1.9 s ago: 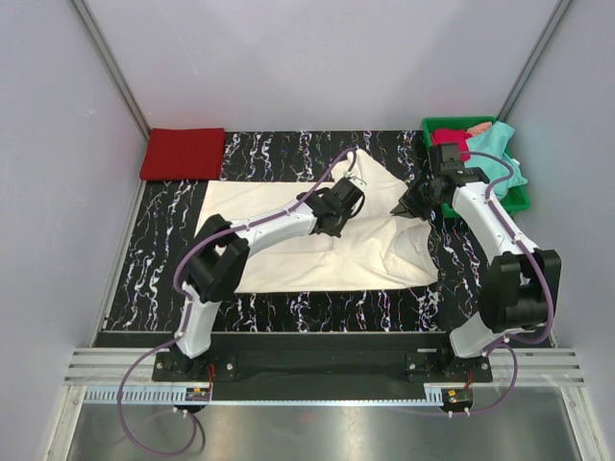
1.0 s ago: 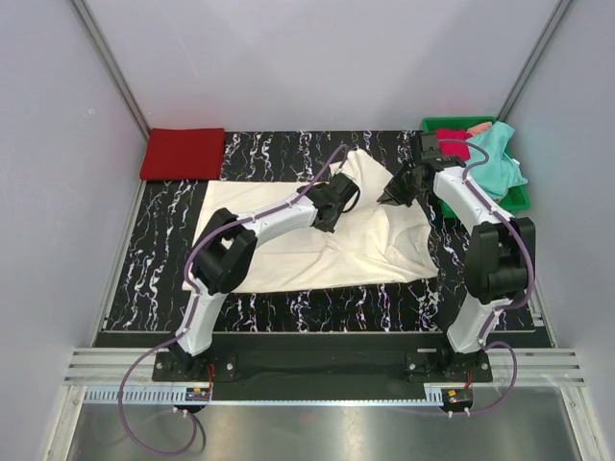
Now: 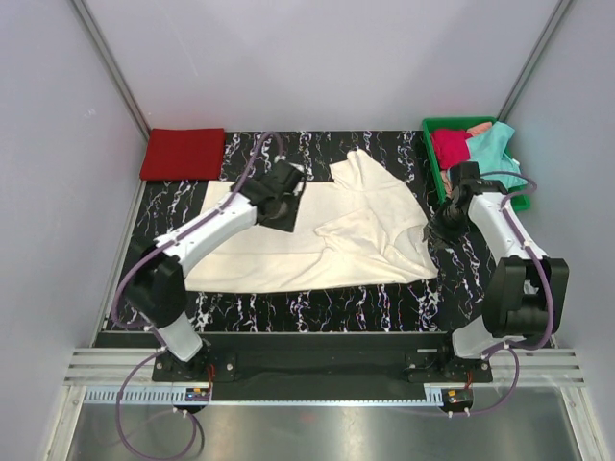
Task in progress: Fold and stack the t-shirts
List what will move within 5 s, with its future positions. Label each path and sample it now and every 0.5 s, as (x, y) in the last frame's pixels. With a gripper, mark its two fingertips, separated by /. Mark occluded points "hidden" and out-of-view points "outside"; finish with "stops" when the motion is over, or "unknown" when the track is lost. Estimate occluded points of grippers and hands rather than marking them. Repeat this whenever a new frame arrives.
cream t-shirt: (314, 231) (314, 231) (314, 231) (315, 234) (316, 234) (316, 234) (309, 241) stops
robot's left gripper: (277, 225)/(289, 228) (235, 259)/(241, 257) (222, 262)/(227, 259) (219, 264)/(223, 261) (201, 256)/(209, 250) (210, 265)/(216, 259) (198, 279)/(202, 272) (182, 241)/(198, 225) (191, 190)/(204, 181) (190, 198)/(203, 190) (187, 200)/(201, 192)
robot's right gripper: (425, 240)/(433, 247) (432, 266)/(443, 274) (423, 268)/(435, 278) (433, 286)/(433, 286) (436, 271)/(446, 281) (396, 251)/(404, 256) (395, 270)/(404, 277) (393, 189)/(414, 199) (367, 158)/(379, 161) (368, 165)/(378, 165) (370, 174)/(377, 174)

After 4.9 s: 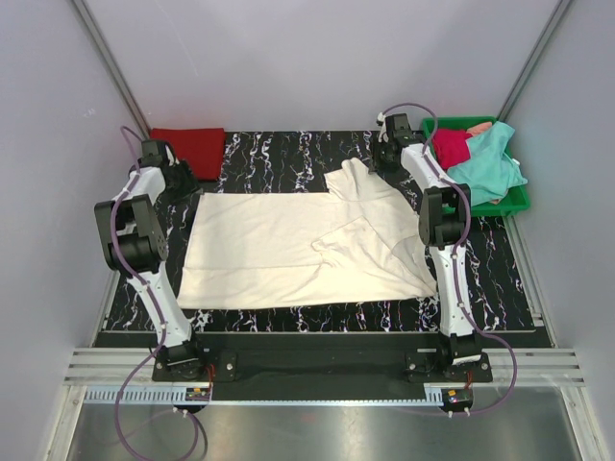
cream t-shirt: (308, 244) (308, 244) (308, 244) (308, 244) (308, 244) (307, 243) (307, 243) (307, 253) (307, 261) (307, 263) (307, 266)
robot's left gripper: (188, 201)/(201, 193) (185, 202)/(200, 195) (194, 195)/(208, 190) (198, 194)/(208, 191) (206, 193)/(206, 193) (199, 180)/(199, 180) (195, 192)/(195, 192) (184, 213)/(184, 213) (185, 236)/(185, 236) (181, 242)/(181, 242) (180, 250)/(180, 250)
robot's right gripper: (369, 174)/(377, 174) (374, 176)/(374, 176) (372, 176)/(372, 176) (372, 176)/(372, 176) (372, 176)/(372, 176) (377, 174)/(377, 174) (393, 164)/(393, 164) (401, 194)/(401, 194) (408, 211)/(408, 211) (408, 230)/(408, 230) (408, 241)/(408, 241)

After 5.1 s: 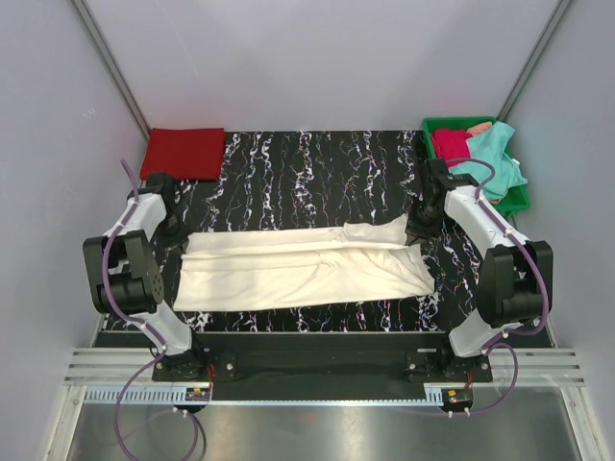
robot's left gripper: (181, 253)/(181, 253) (182, 257)/(182, 257) (182, 258)/(182, 258) (171, 243)/(187, 232) (247, 251)/(254, 248) (320, 239)/(326, 238) (335, 251)/(338, 250) (336, 264)/(340, 264) (329, 266)/(337, 264) (328, 274)/(333, 273) (339, 248)/(343, 248)
robot's right gripper: (408, 244)/(408, 244) (408, 247)/(408, 247) (407, 254)/(407, 254) (405, 243)/(416, 247) (347, 203)/(359, 206) (351, 214)/(358, 216) (397, 228)/(399, 229) (399, 221)/(403, 223) (399, 224)/(402, 227) (391, 230)/(406, 243) (392, 260)/(395, 263)

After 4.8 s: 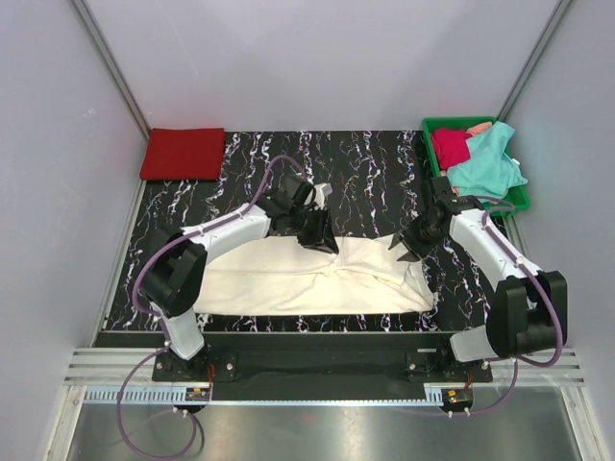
cream t-shirt: (304, 275) (304, 276) (301, 279) (299, 281) (299, 280) (298, 278) (298, 276) (304, 243) (308, 226) (309, 229) (337, 248)
robot's left gripper: (332, 252)/(338, 252) (337, 268)/(341, 267) (339, 263)/(343, 263) (340, 273)/(344, 273) (339, 270)/(344, 269) (310, 218)/(328, 218) (250, 205)/(271, 200) (238, 224)/(266, 221) (277, 230)/(304, 238) (279, 243)/(306, 246) (318, 277)/(342, 265)
robot's right gripper: (391, 250)/(398, 259) (389, 271)/(389, 271) (383, 272)/(383, 272) (384, 284)/(384, 284) (355, 259)/(365, 268) (362, 249)/(381, 276) (358, 261)/(371, 285) (349, 195)/(372, 208) (344, 144)/(370, 148) (350, 141)/(377, 147) (347, 174)/(370, 175)

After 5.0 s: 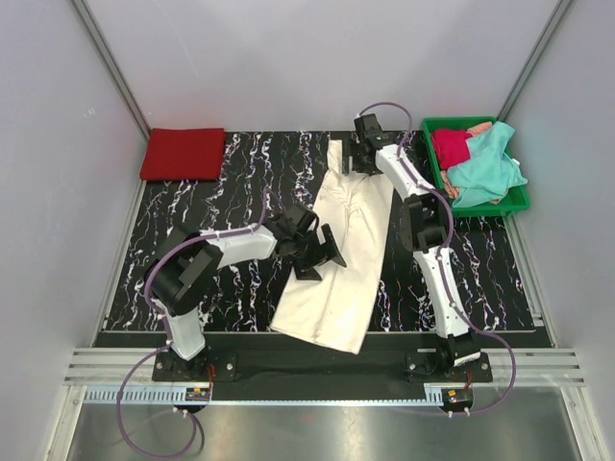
cream t-shirt: (340, 250) (349, 244) (348, 243) (348, 242) (348, 241) (338, 227) stops
robot's left gripper: (321, 278)/(345, 265) (337, 276)/(359, 258) (317, 235)/(344, 226) (257, 226)/(284, 212) (243, 259)/(269, 244) (243, 268)/(268, 253) (286, 303)/(304, 294) (301, 311)/(313, 305) (309, 312)/(315, 309) (304, 313)/(307, 312) (285, 318)/(305, 309)
robot's right gripper: (345, 175)/(368, 174) (320, 168)/(342, 165) (338, 148)/(364, 149) (329, 215)/(357, 212) (327, 232)/(355, 228) (308, 204)/(336, 208) (362, 224)/(377, 226) (390, 274)/(400, 280) (383, 282)/(400, 293) (379, 291)/(396, 302) (368, 303)/(385, 313)

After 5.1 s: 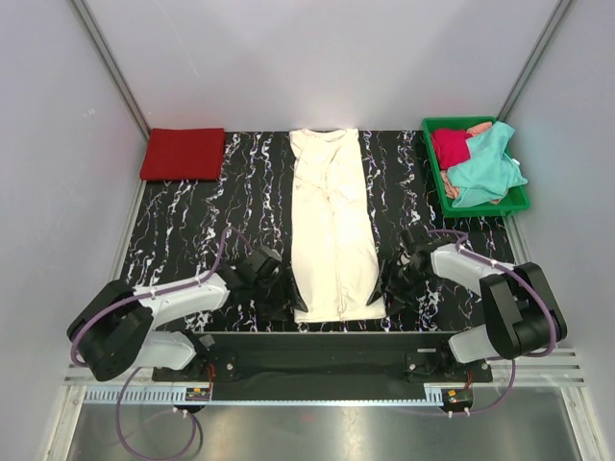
cream t-shirt: (333, 228) (333, 228) (331, 236) (329, 227) (327, 205) (327, 197) (328, 194) stops
robot's left gripper: (286, 318)/(306, 310) (303, 314)/(303, 314) (295, 327)/(295, 327) (288, 307)/(288, 307) (291, 219)/(291, 219) (293, 212)/(293, 212) (294, 204)/(294, 204) (291, 194)/(300, 190) (290, 184)/(295, 181) (321, 203)/(323, 202) (318, 182)/(321, 180)
robot's right gripper: (368, 303)/(385, 313) (379, 311)/(379, 311) (373, 329)/(373, 329) (369, 300)/(369, 300) (364, 224)/(364, 224) (359, 204)/(359, 204) (361, 202)/(361, 202) (359, 191)/(362, 193) (362, 186)/(368, 189) (342, 205)/(342, 205) (343, 186)/(343, 186)

